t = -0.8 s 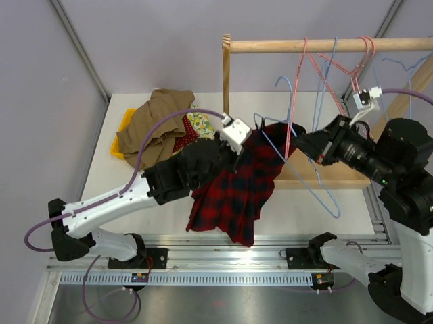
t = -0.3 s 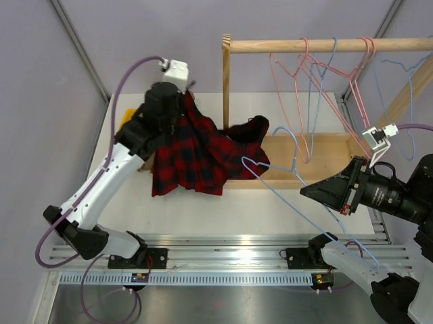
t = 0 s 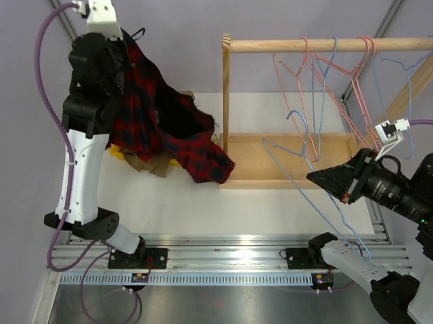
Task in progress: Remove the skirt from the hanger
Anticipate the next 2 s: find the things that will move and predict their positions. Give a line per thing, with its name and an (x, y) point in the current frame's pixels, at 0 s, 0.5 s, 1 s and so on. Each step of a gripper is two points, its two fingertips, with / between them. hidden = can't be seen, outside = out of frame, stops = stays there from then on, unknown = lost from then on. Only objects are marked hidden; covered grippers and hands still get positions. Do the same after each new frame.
light blue wire hanger: (313, 183) (296, 131) (279, 88) (265, 99) (267, 100)
robot's left gripper: (116, 44)/(117, 44) (146, 54)/(147, 54) (148, 110)/(171, 107) (125, 90)/(153, 86) (117, 132)/(145, 131)
robot's right gripper: (308, 172)/(308, 172) (286, 121)/(286, 121) (277, 81)/(277, 81) (265, 89)/(286, 96) (333, 134)/(353, 136)

